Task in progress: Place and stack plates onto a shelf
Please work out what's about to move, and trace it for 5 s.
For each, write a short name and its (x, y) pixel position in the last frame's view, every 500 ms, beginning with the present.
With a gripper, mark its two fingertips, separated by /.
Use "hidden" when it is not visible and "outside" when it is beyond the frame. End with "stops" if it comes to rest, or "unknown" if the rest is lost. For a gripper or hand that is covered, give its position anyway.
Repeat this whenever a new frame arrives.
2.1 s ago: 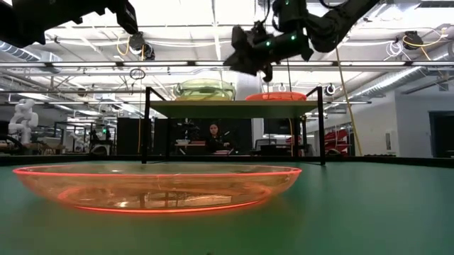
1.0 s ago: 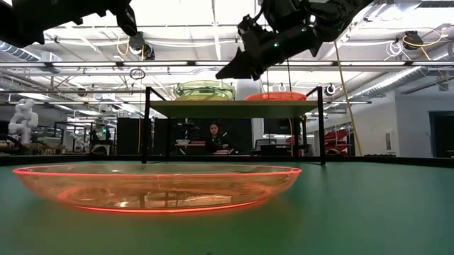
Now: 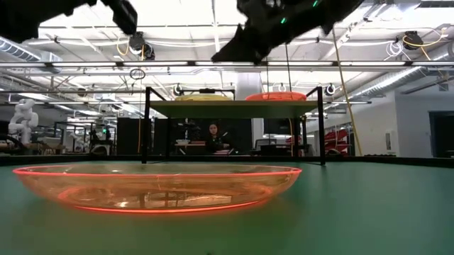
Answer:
translucent orange plate: (157, 186) (157, 186) (157, 186) (157, 186) (157, 186) (157, 186) (165, 185) (170, 174) (180, 111) (196, 38) (200, 34)
robot's left gripper: outside (189, 11)/(189, 10) (170, 51)/(170, 51) (128, 107)/(118, 103) (49, 100)/(23, 107) (52, 143)/(24, 159) (41, 151)/(11, 168) (59, 193)/(45, 203) (93, 133)/(93, 134) (147, 26)/(146, 26) (193, 36)/(192, 37)
robot's right gripper: (215, 58)/(215, 58) outside (366, 2)/(366, 2) (368, 2)/(368, 2) (368, 4)/(368, 4) (366, 11)/(366, 11) (366, 11)/(366, 11) (366, 11)/(366, 11) (366, 15)/(366, 15) (365, 34)/(365, 34) (365, 34)/(365, 34)

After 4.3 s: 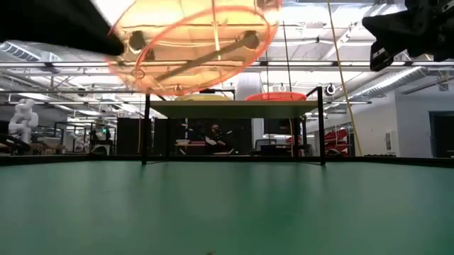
translucent orange plate: (194, 40) (198, 36) (203, 31) (206, 40) (207, 69) (203, 74) (204, 88) (206, 93) (205, 94) (204, 98) (204, 98)
robot's left gripper: (115, 52)/(114, 52) (180, 27)/(180, 27) (200, 40)/(199, 41) (193, 45)/(193, 46) (198, 67)/(198, 68) (196, 74)/(196, 75) (197, 88)/(197, 89) (199, 87)/(199, 89) (198, 86)/(198, 89) (199, 81)/(199, 84) (189, 33)/(188, 33)

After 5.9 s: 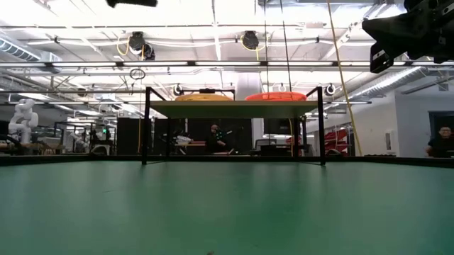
robot's left gripper: (160, 5)/(160, 5) outside (102, 2)/(101, 1) (95, 16)/(94, 15) outside outside (32, 0)/outside (28, 16)/(25, 15) stops
robot's right gripper: (365, 34)/(365, 34) (365, 34)/(365, 34) (365, 33)/(365, 33) (370, 26)/(370, 26) (358, 30)/(358, 30) (375, 29)/(375, 29) (376, 37)/(376, 37) (376, 43)/(376, 43) stops

